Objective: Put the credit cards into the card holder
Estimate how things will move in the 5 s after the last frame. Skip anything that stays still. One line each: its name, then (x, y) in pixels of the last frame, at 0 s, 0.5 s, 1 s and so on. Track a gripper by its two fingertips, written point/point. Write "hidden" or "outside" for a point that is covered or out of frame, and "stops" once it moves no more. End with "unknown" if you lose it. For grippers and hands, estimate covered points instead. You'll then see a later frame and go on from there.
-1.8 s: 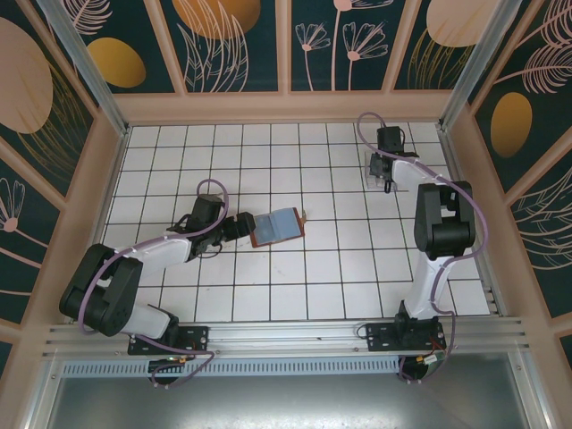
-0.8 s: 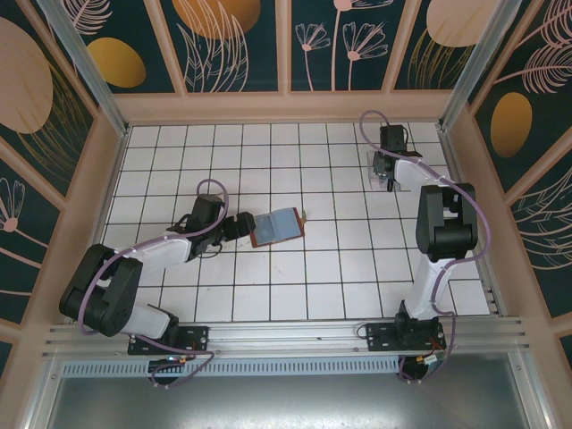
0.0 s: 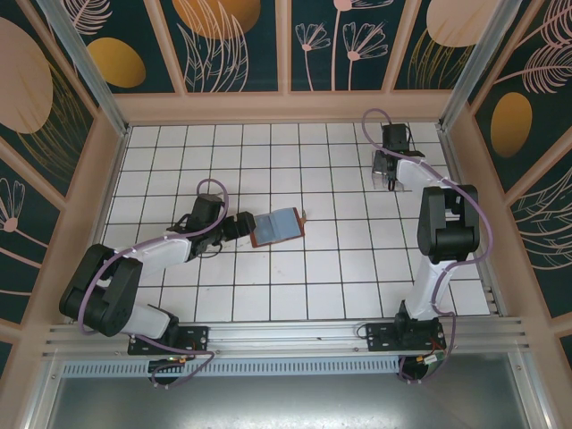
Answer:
blue credit card: (385, 172) (386, 168) (306, 192) (288, 218) (280, 224) (275, 225) (270, 225) (266, 226) (263, 228) (259, 230) (257, 231)
robot's left gripper: (230, 229)/(251, 222) (230, 228)/(251, 221) (229, 227)/(250, 221) (238, 238)/(252, 234) (240, 236)/(251, 233) stops
robot's right gripper: (390, 164)/(391, 164) (389, 154)/(390, 154) (312, 187)/(312, 187) (291, 216)/(292, 216) (289, 225)/(289, 225) (287, 224)/(287, 224) (280, 220)/(280, 220) (273, 221)/(273, 221) (267, 226)/(267, 226) stops

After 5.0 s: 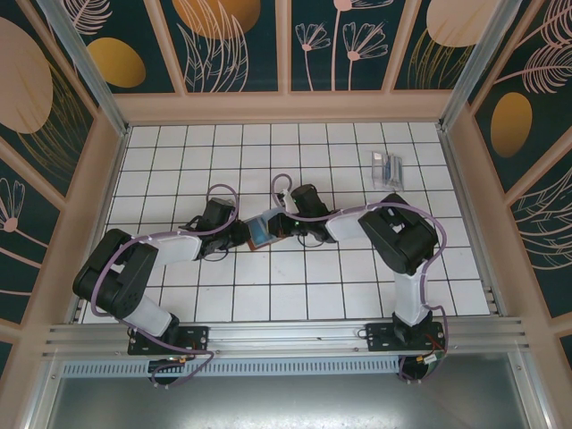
brown leather card holder: (270, 228) (271, 230) (272, 229) (272, 230) (272, 230) (273, 230) (273, 229) (265, 231) (269, 230) (274, 229) (283, 229)
robot's left gripper: (243, 234)/(248, 233) (243, 233)/(247, 231) (242, 232)/(247, 230) (244, 235)/(248, 233) (243, 235)/(248, 233) (239, 234)/(246, 231) (238, 237)/(254, 232) (241, 235)/(253, 231) (249, 221)/(261, 217) (261, 226)/(275, 224) (269, 224)/(275, 224)
robot's right gripper: (268, 227)/(268, 227) (260, 232)/(262, 232) (264, 228)/(271, 227) (262, 230)/(268, 229) (259, 230)/(267, 228) (289, 205)/(305, 201) (294, 217)/(300, 216) (280, 224)/(282, 224) (274, 227)/(277, 227) (285, 228)/(290, 229) (291, 225)/(296, 227)

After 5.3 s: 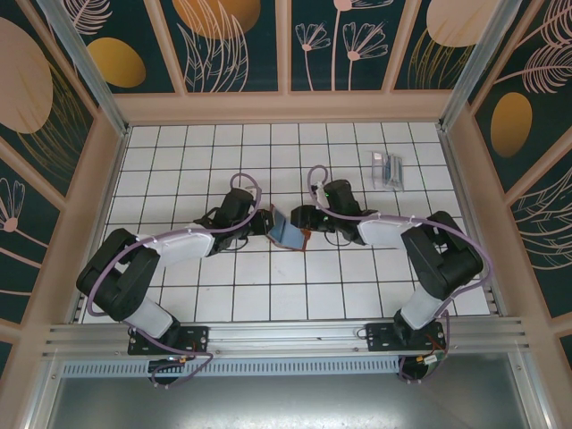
brown leather card holder: (288, 230) (287, 230) (286, 230) (275, 228) (272, 226) (277, 226) (282, 224) (281, 221) (278, 219) stops
robot's left gripper: (267, 219)/(272, 219) (266, 220)/(267, 220) (267, 220)/(267, 220) (258, 219)/(259, 218) (267, 216)/(270, 215) (274, 219)/(289, 217) (273, 222)/(284, 219) (270, 225)/(280, 222) (269, 221)/(281, 218) (255, 220)/(261, 217) (252, 215)/(264, 211)
robot's right gripper: (291, 218)/(301, 219) (296, 223)/(310, 222) (303, 226)/(304, 226) (278, 219)/(278, 219) (280, 218)/(280, 218) (299, 218)/(299, 218) (296, 211)/(296, 211) (281, 204)/(281, 204) stops

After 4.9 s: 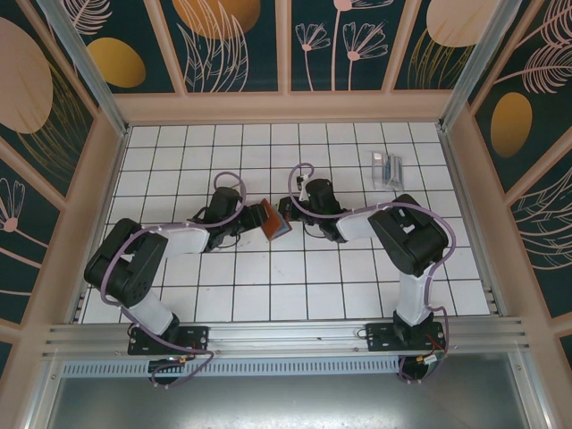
robot's right gripper: (279, 204)/(279, 204) (278, 205)/(278, 205) (274, 208)/(274, 208) (272, 210)/(273, 210) (272, 208)/(273, 208) (275, 210)/(275, 210) (275, 212)/(275, 211) (275, 213)/(276, 213) (274, 213)/(275, 213) (274, 213)/(274, 213) (280, 225)/(284, 224)

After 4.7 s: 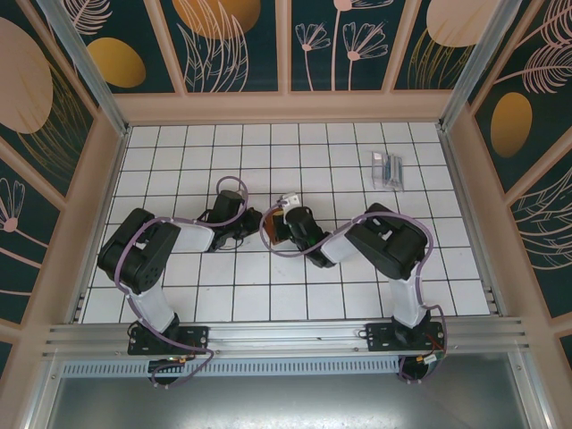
robot's right gripper: (277, 216)/(277, 216) (274, 227)/(283, 222) (274, 214)/(285, 210) (285, 231)/(294, 229) (285, 224)/(289, 223) (285, 224)/(289, 223) (285, 224)/(289, 223) (284, 225)/(291, 223) (287, 224)/(290, 223) stops

